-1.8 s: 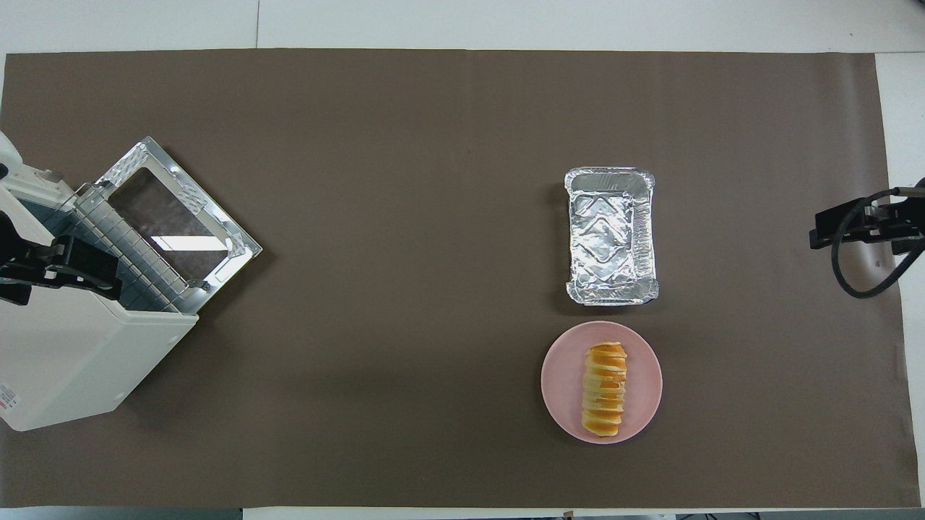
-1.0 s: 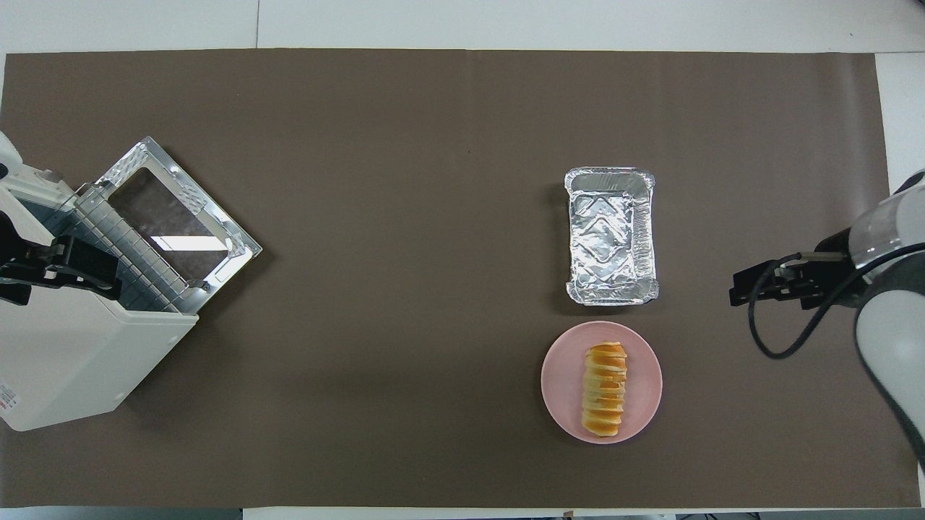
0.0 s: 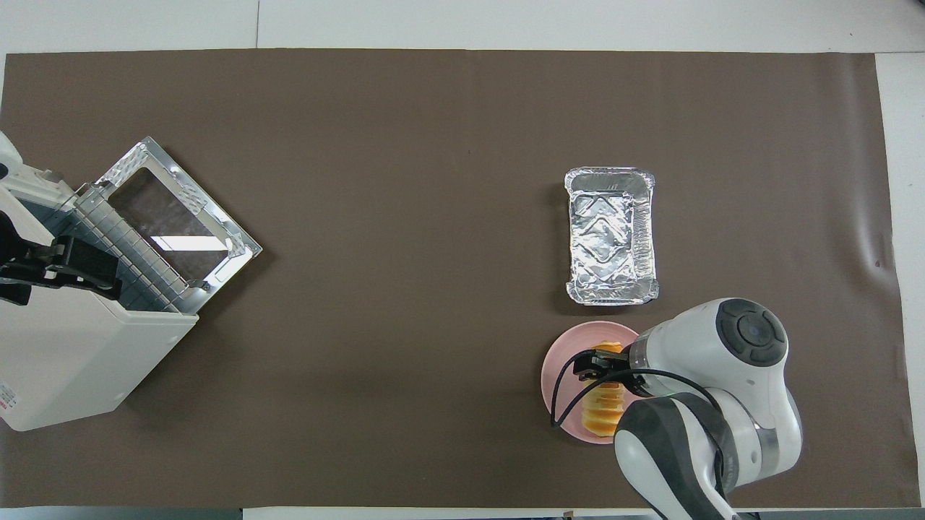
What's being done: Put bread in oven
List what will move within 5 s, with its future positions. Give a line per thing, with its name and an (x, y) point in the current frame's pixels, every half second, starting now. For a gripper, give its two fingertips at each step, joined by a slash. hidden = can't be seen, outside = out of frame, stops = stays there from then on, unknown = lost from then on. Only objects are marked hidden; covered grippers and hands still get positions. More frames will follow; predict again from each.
golden ridged bread roll: (604, 389) (602, 390) (609, 347) (622, 266) (606, 233) (600, 242) (595, 245) (591, 243) (591, 243) (584, 240) (512, 238)
aluminium foil tray: (610, 235) (610, 235) (610, 235) (610, 235) (610, 235) (608, 237) (606, 238) (606, 237) (606, 237) (597, 234) (522, 230)
robot's right gripper: (632, 387)/(583, 375) (606, 388)/(590, 384) (617, 369)/(610, 367) (627, 261)/(623, 260) (606, 230)/(601, 230) (599, 244)/(595, 243) (608, 243)/(588, 243) (650, 233)/(601, 233) (660, 248)/(623, 245) (634, 251)/(633, 251) (569, 243)/(568, 243)

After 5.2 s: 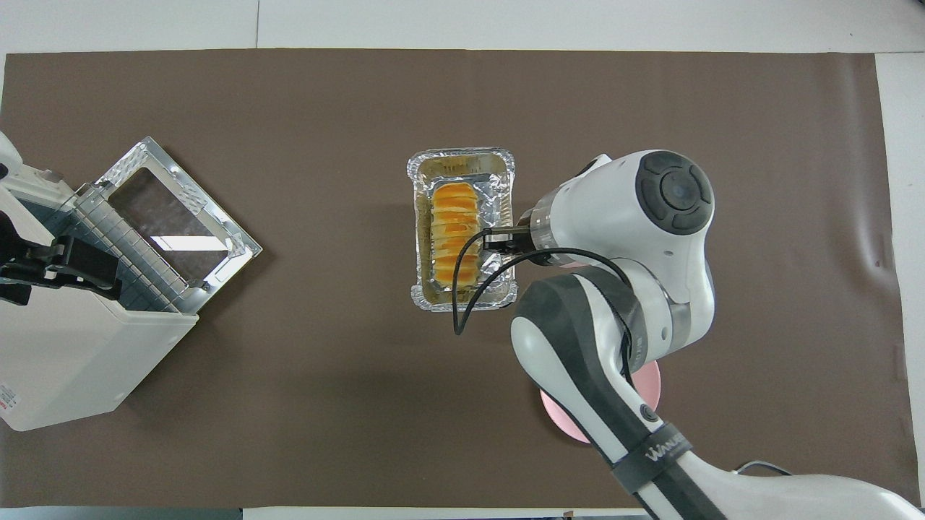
golden ridged bread roll: (454, 237) (389, 232) (381, 232) (389, 235) (395, 237) (395, 237) (395, 237) (395, 237) (395, 237) (395, 237) hidden
aluminium foil tray: (462, 228) (393, 224) (385, 226) (394, 229) stops
robot's left gripper: (111, 288)/(25, 295) (111, 288)/(25, 295) (111, 288)/(25, 295) (111, 288)/(25, 294) (120, 276)/(34, 281) (181, 237)/(102, 236) (343, 190)/(277, 189) (440, 243)/(385, 244) (467, 250)/(417, 253) (461, 243)/(431, 246) (444, 246)/(444, 246)
robot's right gripper: (503, 248)/(502, 248) (437, 242)/(437, 242) (425, 245)/(423, 245) (432, 248)/(431, 248) (444, 253)/(429, 252) (474, 240)/(419, 241) (594, 234)/(532, 249) (727, 249)/(660, 266) (778, 242)/(705, 253) (805, 238)/(732, 246) (818, 239)/(744, 244)

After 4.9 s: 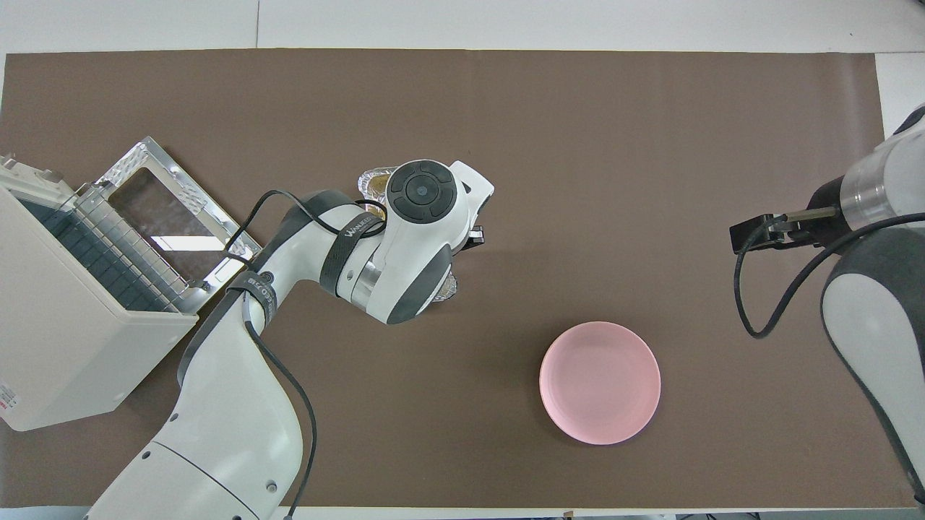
golden ridged bread roll: hidden (351, 237) (224, 207) (166, 219) (130, 236) (101, 259) (98, 268) stops
aluminium foil tray: (406, 234) (352, 225) (219, 201) (156, 216) (121, 235) (97, 252) stops
robot's left gripper: (446, 245)/(445, 245) (405, 216)/(404, 217) (254, 172)/(253, 173) (205, 185)/(204, 186) (169, 204)/(168, 204) (140, 228)/(139, 228) (136, 242)/(135, 243) (133, 245)/(132, 246) (136, 243)/(127, 248) (156, 218)/(100, 247) (174, 180)/(108, 199)
robot's right gripper: (811, 239)/(737, 245) (830, 242)/(756, 244) (831, 241)/(756, 241) (846, 242)/(766, 242) (863, 244)/(780, 244) stops

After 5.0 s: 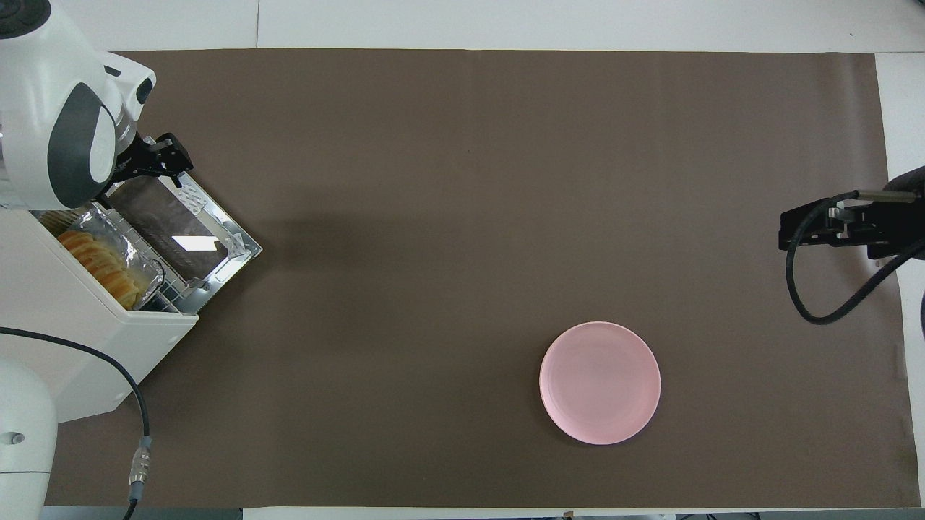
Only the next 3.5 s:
robot's left gripper: (173, 181)/(107, 201) (130, 198)/(52, 210) (95, 244)/(16, 250) (95, 264)/(17, 269) (98, 275)/(18, 278) (99, 263)/(20, 265) (129, 256)/(50, 251) (120, 243)/(41, 242)

